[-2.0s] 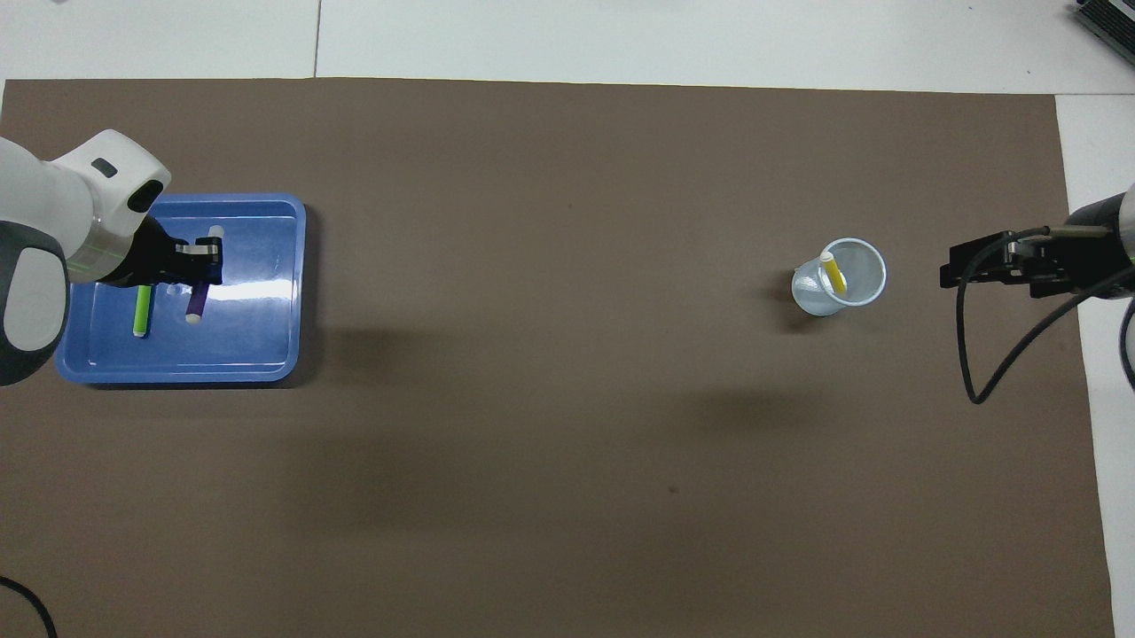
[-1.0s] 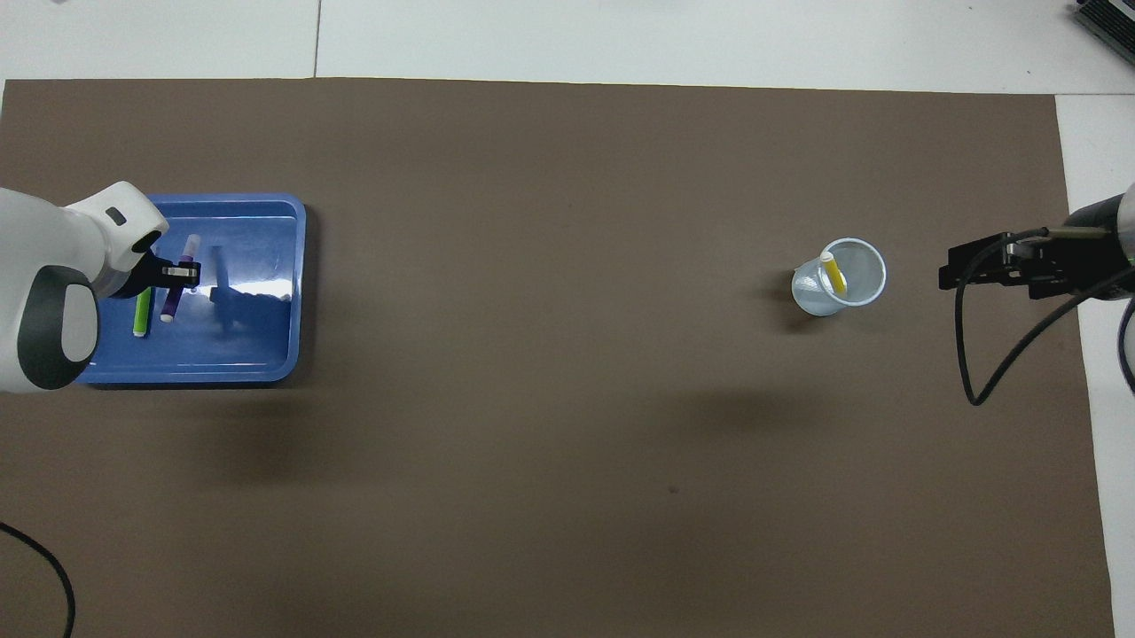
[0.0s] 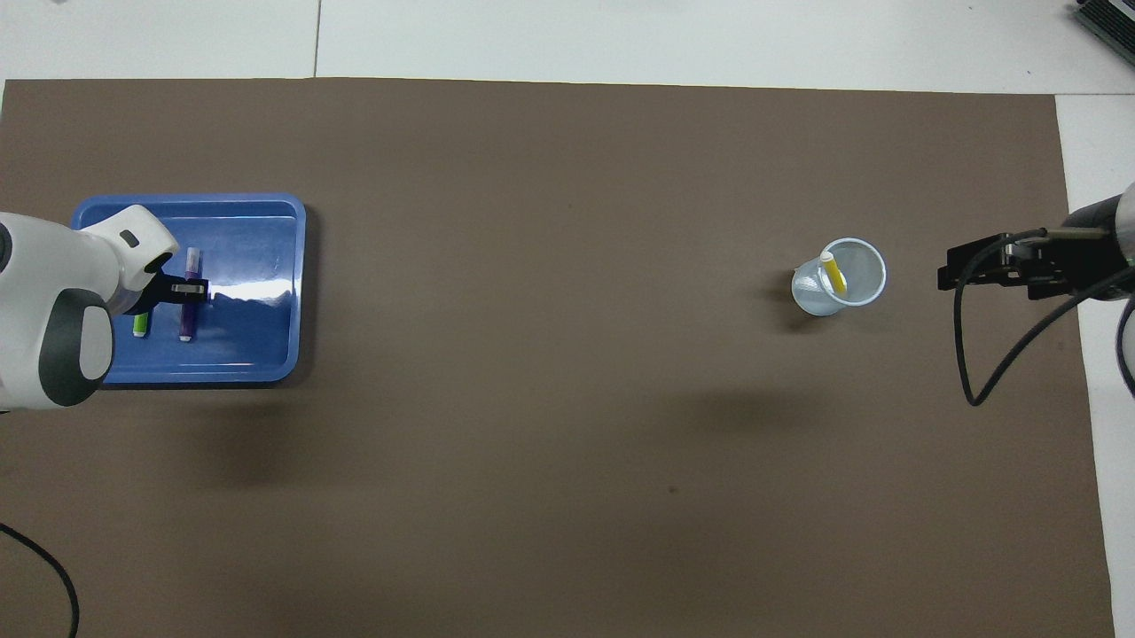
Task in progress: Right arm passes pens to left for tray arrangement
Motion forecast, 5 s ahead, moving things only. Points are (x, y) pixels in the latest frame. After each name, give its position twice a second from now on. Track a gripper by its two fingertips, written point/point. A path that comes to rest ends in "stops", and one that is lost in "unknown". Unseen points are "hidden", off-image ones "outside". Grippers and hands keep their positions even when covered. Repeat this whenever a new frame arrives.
robot's left gripper: (202, 293)/(172, 292) (203, 290)/(162, 288) (208, 259)/(158, 261) (302, 250)/(251, 275) (370, 245)/(324, 292) (443, 257)/(404, 318) (511, 264)/(480, 331) (556, 270)/(532, 342) (581, 273)/(562, 347) (599, 281)/(580, 355) (598, 279)/(579, 353)
robot's right gripper: (1029, 289)/(944, 280) (1026, 294)/(941, 285) (1021, 291)/(940, 292) (956, 253)/(878, 268) (878, 235)/(811, 253) (856, 252)/(818, 262) (846, 255)/(814, 265) (844, 254)/(815, 263) (842, 255)/(823, 261) (847, 247)/(826, 254) (847, 242)/(825, 249)

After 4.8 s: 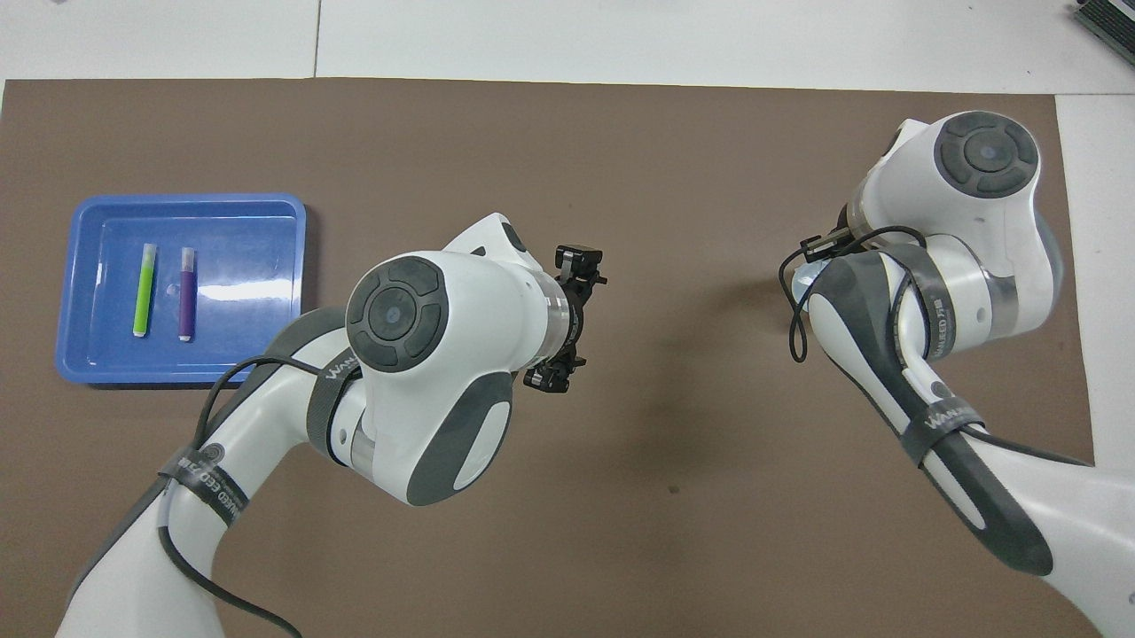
yellow pen: hidden hidden hidden hidden hidden (888, 243) (785, 228) (670, 224) (647, 220) stops
robot's left gripper: (598, 279)/(579, 354) (597, 278)/(579, 352) (600, 276)/(582, 351) (601, 270)/(584, 345) (599, 269)/(584, 344) (606, 264)/(596, 340) (609, 255)/(606, 333) (627, 246)/(633, 327) (619, 219)/(641, 298) (600, 192)/(637, 267) (617, 194)/(650, 264)
robot's right gripper: (847, 244)/(825, 251) (847, 241)/(825, 249) (843, 243)/(828, 248) (843, 242)/(830, 247) (885, 223)/(871, 227) (924, 212)/(909, 213) (831, 196)/(819, 189) (694, 202)/(684, 191) (678, 207)/(668, 196) stops

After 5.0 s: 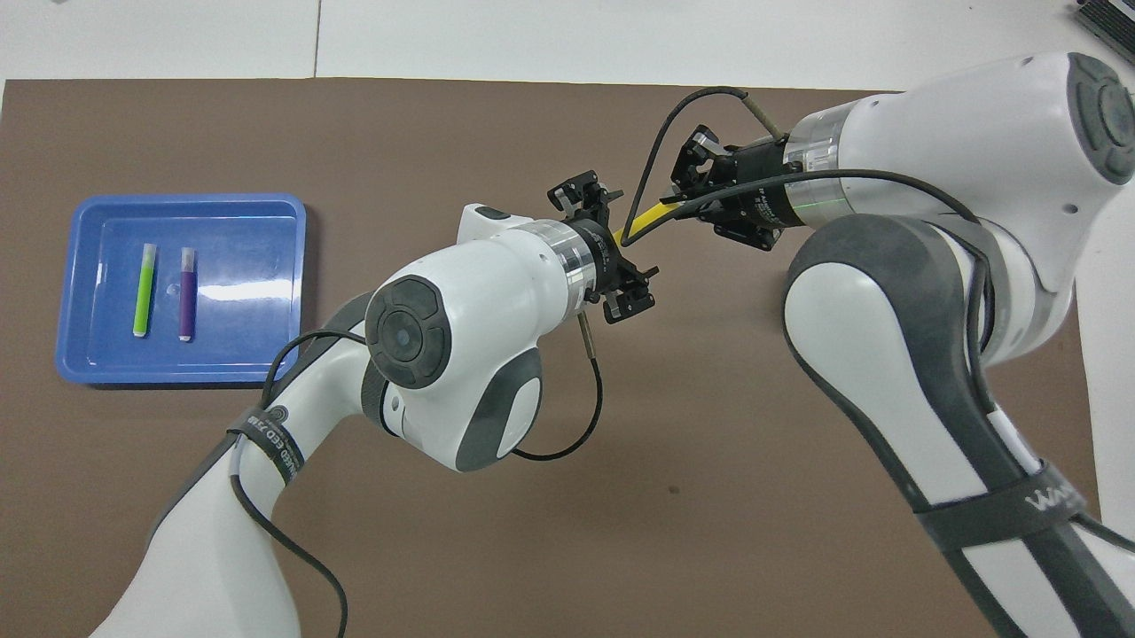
yellow pen: (644, 222) (644, 222) (644, 220) (645, 212) (638, 209) (590, 202) (491, 204) (396, 216) (324, 243) (243, 249) (231, 274)
robot's left gripper: (617, 194)/(650, 265) (626, 193)/(650, 243) (629, 189)/(646, 226) (635, 204)/(641, 217) (629, 201)/(635, 215) (592, 193)/(596, 207) (499, 193)/(499, 207) (405, 206)/(399, 219) (328, 234)/(317, 240) (251, 250)/(238, 250) (240, 276)/(228, 276)
robot's right gripper: (678, 208)/(668, 197) (678, 208)/(669, 197) (679, 206)/(669, 195) (676, 202)/(667, 191) (687, 208)/(667, 183) (790, 211)/(734, 160) (980, 226)/(903, 205) (1019, 254)/(938, 240) (1000, 260)/(919, 249) stops

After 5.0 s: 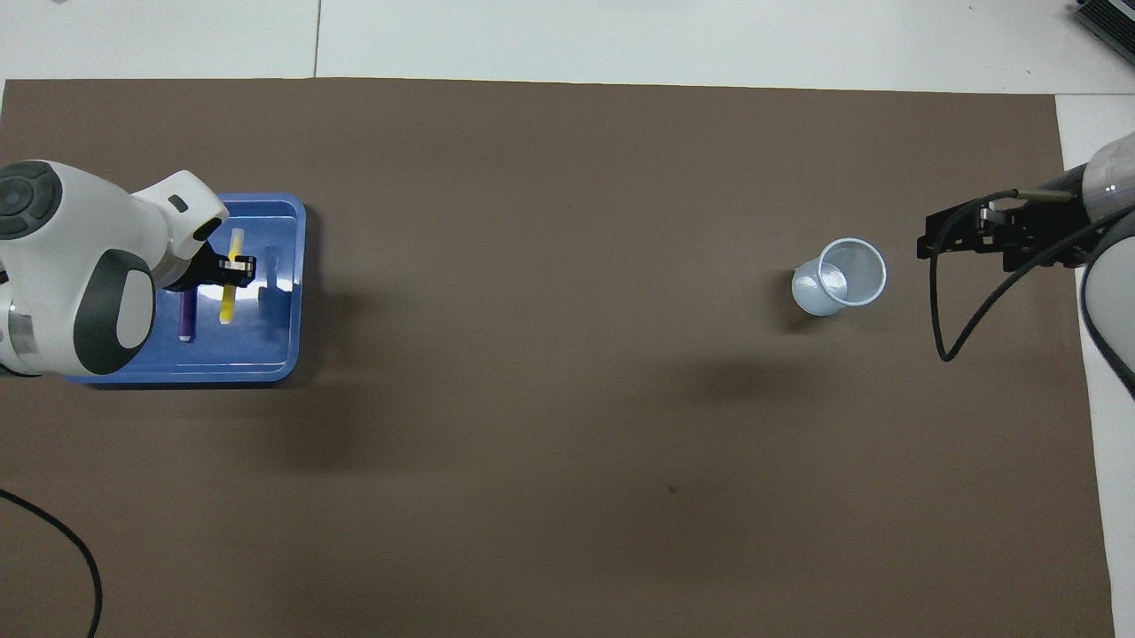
yellow pen: (231, 276) (241, 290) (244, 294) stops
robot's left gripper: (241, 278)/(229, 278) (250, 290)/(238, 290) (253, 293)/(231, 293) (266, 286)/(203, 286) (239, 262)/(168, 261) (215, 256)/(128, 251) (172, 261)/(70, 256) (188, 275)/(87, 267) (177, 291)/(72, 285) (187, 326)/(84, 322) (206, 314)/(107, 315)

